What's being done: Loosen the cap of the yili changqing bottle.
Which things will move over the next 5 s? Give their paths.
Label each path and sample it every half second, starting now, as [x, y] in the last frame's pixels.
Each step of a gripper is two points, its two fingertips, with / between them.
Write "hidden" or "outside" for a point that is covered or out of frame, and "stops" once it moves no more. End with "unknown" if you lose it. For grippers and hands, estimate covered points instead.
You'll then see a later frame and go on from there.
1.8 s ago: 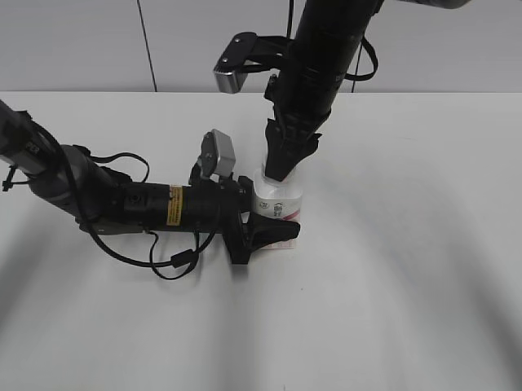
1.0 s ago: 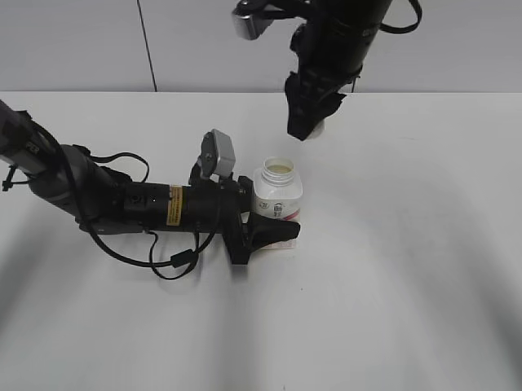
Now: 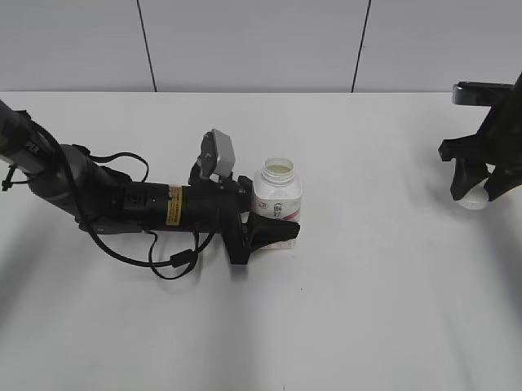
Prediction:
white bottle cap: [472, 198] [461, 205] [453, 211] stops
robot's left gripper: [292, 213]/[298, 234] [292, 212]/[298, 234] [292, 213]/[298, 234] [292, 212]/[298, 234] [290, 201]/[297, 223] [289, 200]/[297, 222] [286, 199]/[296, 225] [289, 192]/[299, 218] [296, 167]/[305, 194] [290, 95]/[305, 119] outside/[197, 9]
robot's right gripper: [454, 195]/[481, 195] [447, 205]/[473, 206] [441, 205]/[479, 206] [439, 191]/[477, 194] [439, 176]/[477, 179] [439, 176]/[477, 179] [439, 177]/[477, 180] [439, 177]/[477, 180] [441, 173]/[479, 176] [455, 129]/[495, 132] [471, 93]/[512, 97]

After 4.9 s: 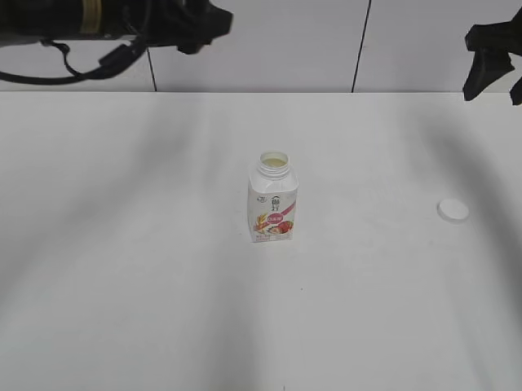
robot's left gripper: [195, 3]/[229, 17] [78, 60]/[122, 63] [22, 122]/[66, 124] outside/[33, 153] outside outside outside stops
robot's right gripper: [468, 98]/[509, 101] [476, 91]/[518, 95] [476, 91]/[518, 95] [486, 83]/outside outside outside outside outside outside stops

